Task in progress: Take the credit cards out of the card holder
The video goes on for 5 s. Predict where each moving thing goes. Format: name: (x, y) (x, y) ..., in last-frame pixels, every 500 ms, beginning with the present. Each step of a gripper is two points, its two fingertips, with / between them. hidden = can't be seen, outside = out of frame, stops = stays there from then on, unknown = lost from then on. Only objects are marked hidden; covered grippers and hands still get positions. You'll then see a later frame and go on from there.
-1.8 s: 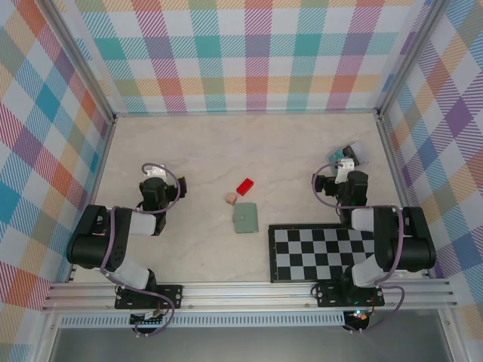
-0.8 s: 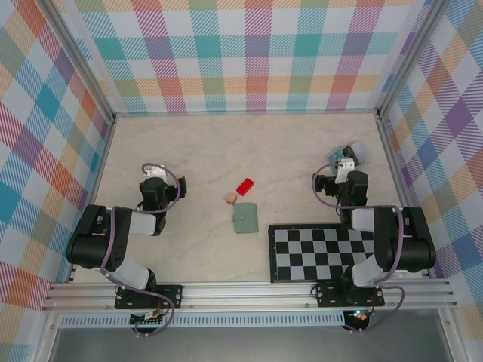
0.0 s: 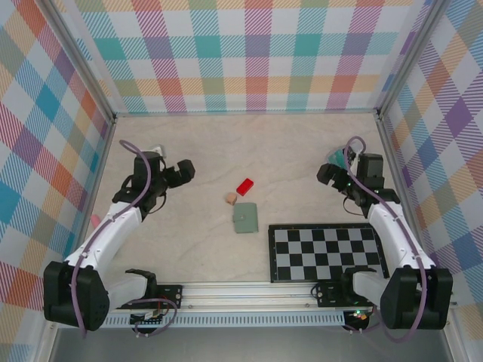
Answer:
green card holder: (245, 218) (245, 218) (254, 212) (263, 207) (271, 202) (275, 202) stops
robot's left gripper: (165, 174)/(189, 166) (209, 208)/(228, 204) (231, 230)/(241, 227) (240, 224)/(244, 223) (264, 208)/(266, 208) (245, 209)/(255, 206) (236, 208)/(247, 203) (249, 213)/(259, 208) (263, 216)/(268, 213) (262, 199)/(265, 198) (255, 205)/(265, 200)
robot's right gripper: (322, 172)/(345, 182) (302, 189)/(321, 200) (284, 198)/(303, 207) (280, 198)/(298, 207) (279, 200)/(296, 208) (269, 186)/(289, 189) (269, 190)/(291, 188) (284, 193)/(306, 197) (276, 203)/(291, 210) (275, 205)/(287, 212) (277, 188)/(293, 193)

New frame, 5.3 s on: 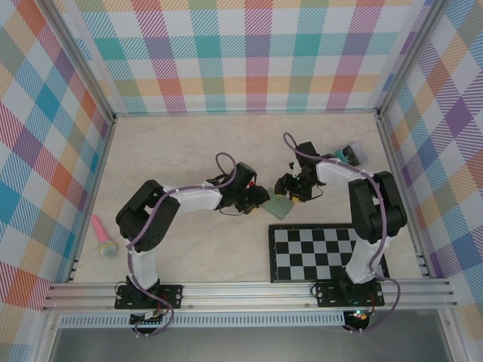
robot's left gripper: (259, 206)/(267, 200) (260, 207)/(267, 202) (264, 209)/(268, 206) (267, 205)/(267, 205) (266, 204)/(266, 204) (265, 204)/(265, 204) (266, 202)/(266, 202) (265, 203)/(265, 203) (265, 201)/(265, 201) (258, 204)/(258, 204) (258, 204)/(258, 204)
robot's right gripper: (277, 194)/(289, 198) (276, 201)/(286, 206) (277, 203)/(285, 206) (281, 199)/(292, 203) (271, 199)/(281, 200) (274, 203)/(283, 204) (280, 200)/(287, 201) (279, 201)/(280, 201) (281, 200)/(281, 200) (289, 201)/(291, 201) (280, 203)/(284, 203)

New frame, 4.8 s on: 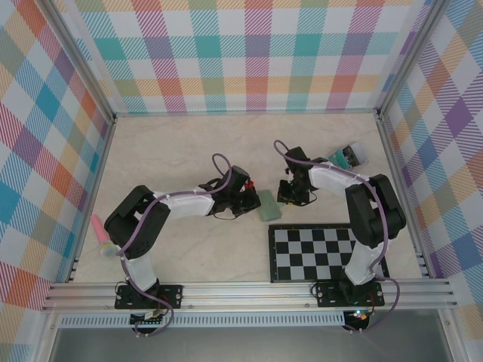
green card holder: (269, 205) (271, 200) (266, 200) (257, 205) (261, 205) (263, 206) (263, 207) (262, 207) (256, 207) stops
robot's left gripper: (258, 204)/(258, 204) (245, 208)/(259, 203) (216, 196)/(240, 188) (213, 198)/(238, 190) (233, 201)/(252, 193) (243, 207)/(255, 202) (245, 211)/(253, 207) (248, 210)/(253, 208) (257, 206)/(263, 203) (259, 206)/(265, 203) (251, 204)/(257, 201)
robot's right gripper: (281, 201)/(286, 202) (284, 198)/(285, 198) (277, 190)/(277, 190) (275, 191)/(276, 191) (286, 193)/(287, 194) (290, 204)/(290, 204) (289, 205)/(289, 205) (287, 206)/(288, 206) (281, 204)/(281, 204) (282, 199)/(287, 200) (275, 195)/(281, 195)

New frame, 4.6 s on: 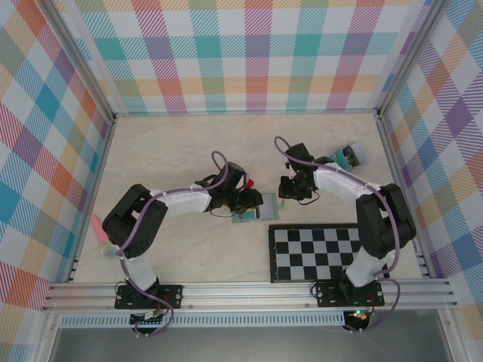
white card with black stripe: (262, 207) (262, 207) (262, 207) (262, 207) (260, 206) (259, 206) (257, 206) (253, 200) (251, 187) (254, 176) (259, 174)
robot's left gripper: (256, 206)/(262, 204) (251, 204)/(256, 202) (251, 208)/(255, 205) (251, 208)/(256, 206) (252, 208)/(257, 206) (253, 207)/(254, 206) (251, 204)/(252, 204) (245, 203)/(245, 203) (247, 187)/(247, 187) (251, 176)/(251, 176) (242, 184)/(248, 178)
robot's right gripper: (282, 196)/(288, 196) (271, 198)/(277, 199) (267, 206)/(271, 206) (267, 207)/(271, 207) (265, 207)/(268, 207) (265, 207)/(269, 207) (265, 207)/(268, 207) (265, 203)/(271, 203) (261, 182)/(274, 188) (257, 178)/(262, 184) (264, 178)/(264, 178)

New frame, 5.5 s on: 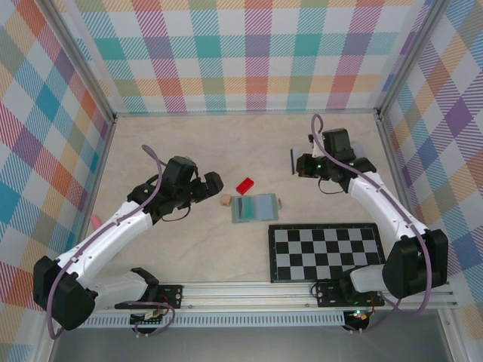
white card with black stripe: (298, 161) (342, 135) (348, 141) (354, 146) (360, 152) stops
robot's left gripper: (193, 194)/(217, 183) (186, 199)/(211, 190) (194, 201)/(218, 193) (197, 202)/(222, 195) (198, 204)/(223, 197) (198, 204)/(222, 197) (202, 206)/(226, 199) (221, 207)/(236, 202) (236, 213)/(243, 210) (240, 211)/(246, 209) (246, 207)/(248, 206)
robot's right gripper: (298, 165)/(298, 165) (342, 137)/(342, 137) (366, 145)/(366, 145) (364, 150)/(364, 150) (363, 153)/(365, 153) (362, 150)/(369, 150) (310, 155)/(318, 155) (276, 191)/(283, 193) (263, 207)/(271, 208) (270, 204)/(277, 204) (260, 202)/(267, 203)

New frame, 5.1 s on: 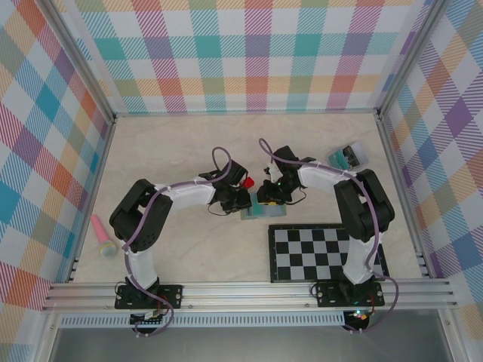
robot's right gripper: (259, 202)/(265, 203) (258, 203)/(262, 204) (259, 204)/(261, 204) (263, 202)/(263, 202) (260, 202)/(263, 203) (259, 208)/(262, 208) (259, 208)/(261, 208) (262, 208)/(262, 208) (266, 208)/(266, 208) (268, 207)/(268, 207) (263, 208)/(268, 208)

